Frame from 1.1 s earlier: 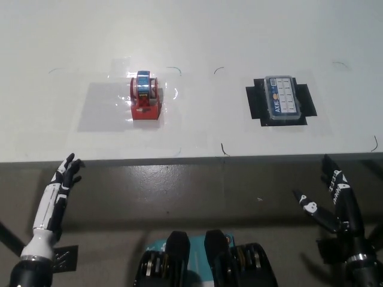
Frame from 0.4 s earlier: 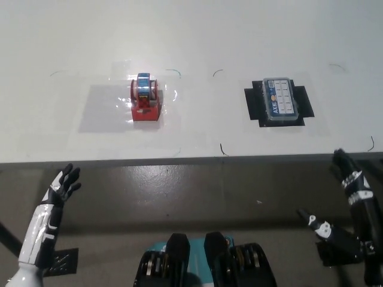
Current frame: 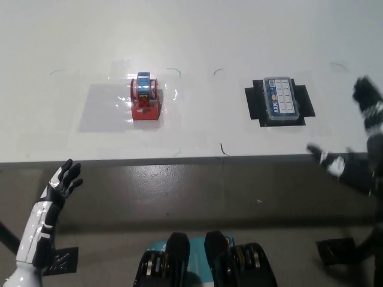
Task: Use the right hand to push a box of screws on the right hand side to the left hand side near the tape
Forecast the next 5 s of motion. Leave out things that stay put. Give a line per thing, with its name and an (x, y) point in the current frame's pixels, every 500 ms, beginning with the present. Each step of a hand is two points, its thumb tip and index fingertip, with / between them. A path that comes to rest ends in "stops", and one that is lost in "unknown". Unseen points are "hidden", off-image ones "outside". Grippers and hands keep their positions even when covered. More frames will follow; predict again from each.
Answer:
clear plastic screw box: (282, 97) (282, 97) (282, 97) (282, 97) (281, 97) (270, 98) (237, 103) (211, 107) (191, 109) (184, 110) (179, 111)
left hand: (56, 204)/(71, 160) (56, 203)/(72, 158) (53, 216)/(71, 172) (53, 218)/(73, 173) (53, 220)/(73, 175) (52, 220)/(72, 174) (50, 219)/(71, 173) (49, 217)/(71, 171) (51, 216)/(72, 168) (53, 214)/(72, 167) (54, 210)/(72, 161)
right hand: (308, 146)/(365, 77) (317, 65)/(371, 4) (294, 72)/(329, 37) (287, 79)/(321, 55) (284, 88)/(318, 65) (263, 88)/(297, 67) (227, 89)/(259, 72) (207, 83)/(235, 72) (205, 72)/(224, 76) (217, 87)/(215, 73) (218, 91)/(211, 72)

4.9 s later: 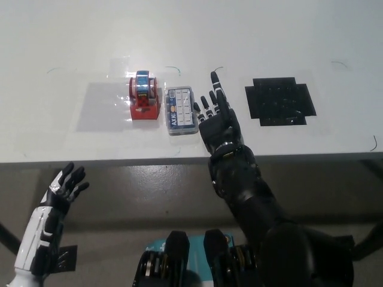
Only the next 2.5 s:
clear plastic screw box: (181, 111) (174, 111) (167, 112) stops
left hand: (54, 210)/(72, 163) (53, 207)/(72, 158) (51, 204)/(73, 155) (51, 203)/(73, 155) (56, 203)/(74, 155) (58, 202)/(75, 156)
right hand: (219, 90)/(213, 72) (213, 91)/(207, 73) (205, 88)/(209, 75) (219, 87)/(251, 79) (279, 108)/(324, 82) (297, 198)/(342, 154)

